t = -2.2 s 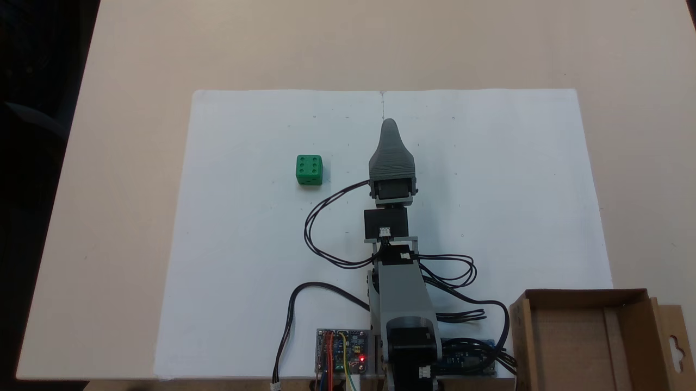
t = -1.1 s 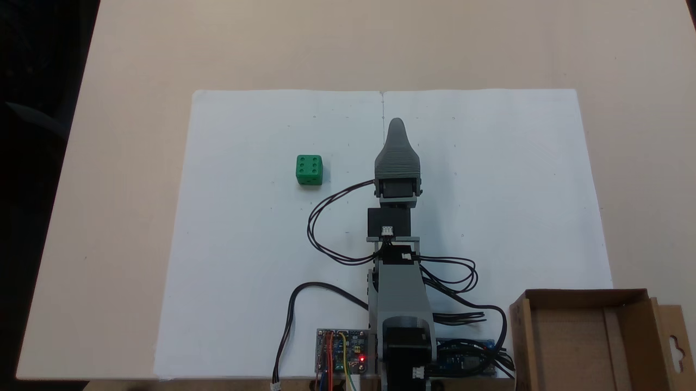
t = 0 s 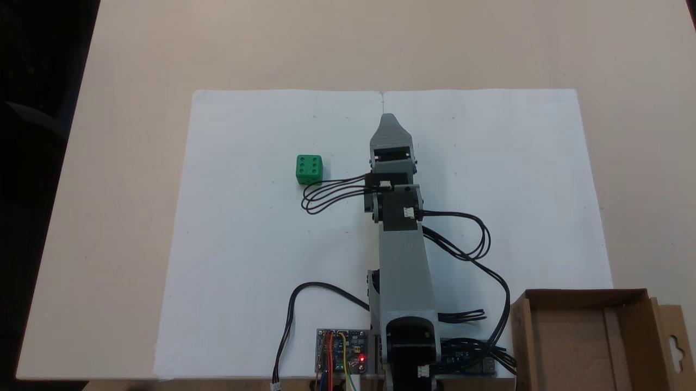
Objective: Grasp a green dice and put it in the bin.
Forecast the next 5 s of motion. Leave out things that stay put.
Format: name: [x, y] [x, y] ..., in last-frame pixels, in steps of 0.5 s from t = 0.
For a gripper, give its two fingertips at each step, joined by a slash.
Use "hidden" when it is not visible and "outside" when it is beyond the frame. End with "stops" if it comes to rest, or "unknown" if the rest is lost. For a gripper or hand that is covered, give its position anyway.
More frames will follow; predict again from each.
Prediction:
gripper: [387, 101]/[388, 134] [359, 112]/[357, 151] [336, 138]/[330, 175] [326, 150]/[321, 184] [315, 135]/[309, 169] [310, 132]/[303, 164] [311, 138]/[304, 169] [313, 144]/[306, 174] [310, 144]/[304, 174] [309, 150]/[304, 176] [308, 157]/[303, 178]

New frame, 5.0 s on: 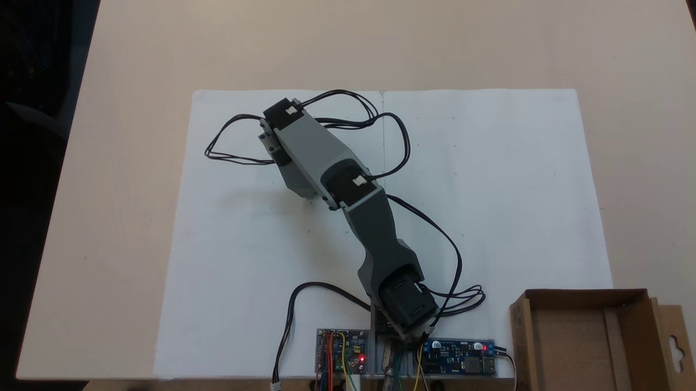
gripper: [308, 157]/[303, 178] [309, 158]/[304, 177] [309, 161]/[306, 177] [349, 122]/[340, 137] [455, 96]/[440, 110] [555, 129]/[537, 142] [635, 236]/[610, 243] [635, 315]/[610, 318] [666, 334]/[620, 339] [695, 322]/[644, 330] outside/[682, 192]

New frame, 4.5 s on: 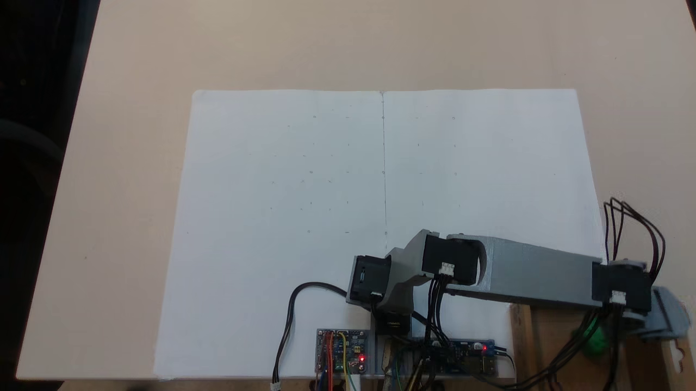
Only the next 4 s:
gripper: [695, 322]/[644, 330] outside/[682, 192] [568, 10]/[541, 51] outside/[416, 40] [394, 46]/[390, 86] [394, 107]/[391, 140] [396, 127]/[394, 154] [399, 122]/[396, 138] [400, 121]/[397, 132]

